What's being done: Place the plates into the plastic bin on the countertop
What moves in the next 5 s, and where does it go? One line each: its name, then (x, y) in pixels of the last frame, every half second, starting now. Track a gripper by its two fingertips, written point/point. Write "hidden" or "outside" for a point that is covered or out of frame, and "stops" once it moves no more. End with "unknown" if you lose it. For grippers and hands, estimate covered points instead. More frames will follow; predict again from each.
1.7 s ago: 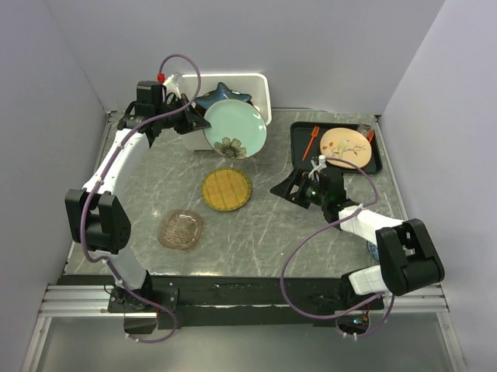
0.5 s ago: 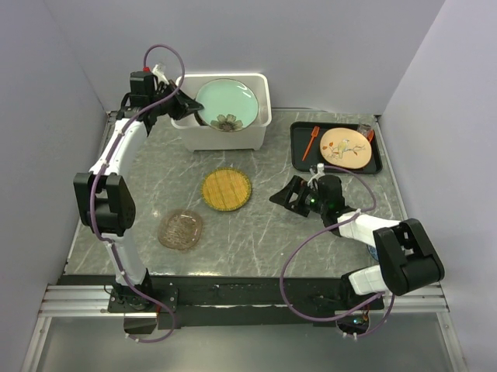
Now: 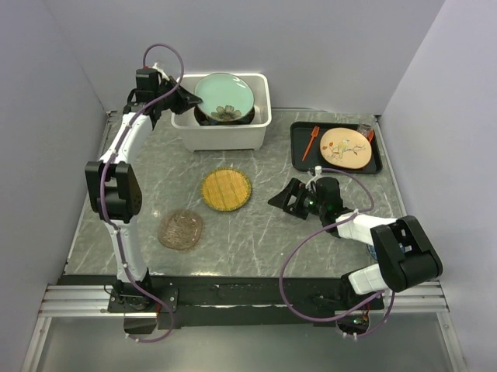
robot's left gripper: (201, 100)/(201, 100) (202, 98)/(202, 98) (203, 106)/(203, 106) (199, 108)/(206, 98) (182, 88)/(193, 74) (179, 111)/(193, 97) (179, 150)/(194, 138) (186, 171)/(199, 160) (196, 187)/(206, 176) (204, 190)/(211, 182) (210, 189)/(210, 188)

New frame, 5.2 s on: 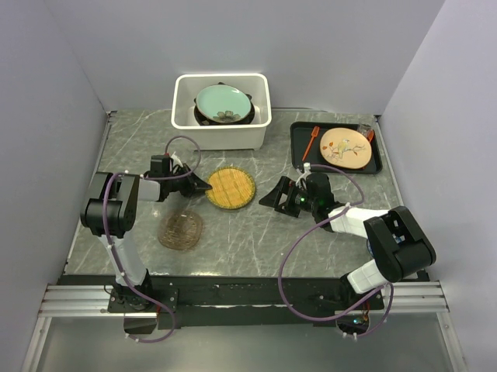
yellow woven plate: (231, 188) (229, 186) (227, 184) (226, 171) (224, 156) (224, 138) (224, 120) (224, 109) (223, 102) stops
robot's left gripper: (210, 188)/(211, 188) (209, 187)/(209, 187) (207, 182)/(207, 182) (205, 168)/(205, 168) (202, 155)/(203, 155) (201, 137)/(201, 137) (203, 116)/(203, 116) (204, 105)/(204, 105) (204, 99)/(204, 99) (203, 104)/(203, 104) (199, 101)/(201, 97)
robot's right gripper: (260, 201)/(274, 208) (260, 201)/(274, 208) (260, 201)/(274, 208) (259, 200)/(274, 207) (259, 200)/(274, 207) (259, 201)/(274, 207) (264, 200)/(282, 206) (271, 199)/(291, 204) stops

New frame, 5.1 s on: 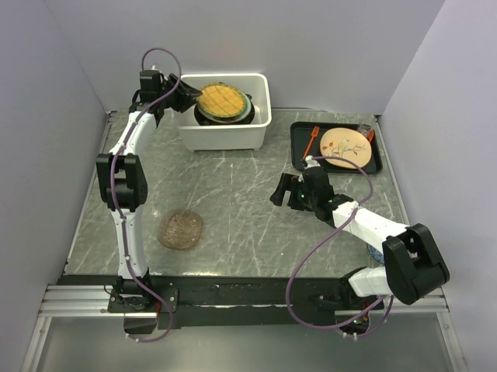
clear brownish glass plate: (181, 229) (181, 229) (181, 229) (181, 229) (180, 229) (179, 229) (185, 229) (199, 211) (215, 182) (222, 173) (228, 163)
robot's left gripper: (196, 101)/(201, 93) (182, 103)/(192, 90) (164, 130)/(180, 116) (157, 141)/(176, 127) (154, 143)/(174, 131) (148, 144)/(167, 131) (147, 147)/(167, 134) (161, 148)/(178, 139) (187, 158)/(200, 153) (212, 168)/(218, 167) (217, 160)/(217, 160)
robot's right gripper: (271, 198)/(293, 202) (268, 200)/(289, 204) (229, 201)/(249, 197) (198, 223)/(214, 218) (193, 229)/(206, 225) (195, 225)/(203, 223) (201, 223)/(201, 223) (220, 207)/(220, 207) (239, 178)/(239, 178) (246, 173)/(246, 173) (249, 171)/(268, 174)

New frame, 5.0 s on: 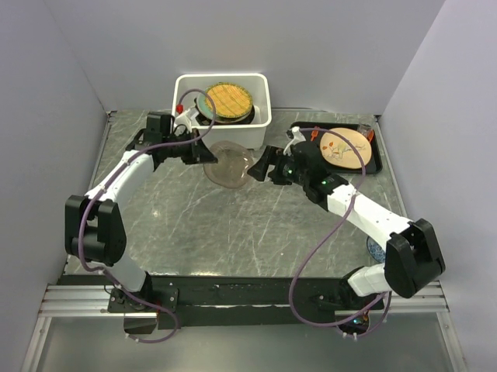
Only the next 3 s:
clear brownish glass plate: (228, 164) (232, 134) (233, 108) (231, 96) stops
robot's left gripper: (217, 160)/(217, 160) (220, 135)/(220, 135) (224, 102)/(224, 102) (219, 95)/(219, 94) (213, 99)/(216, 95) (199, 103)/(214, 91) (182, 116)/(202, 105)
robot's right gripper: (249, 171)/(268, 174) (257, 182)/(277, 185) (260, 187)/(280, 190) (261, 187)/(281, 191) (262, 188)/(283, 192) (266, 187)/(287, 191) (272, 187)/(294, 191)

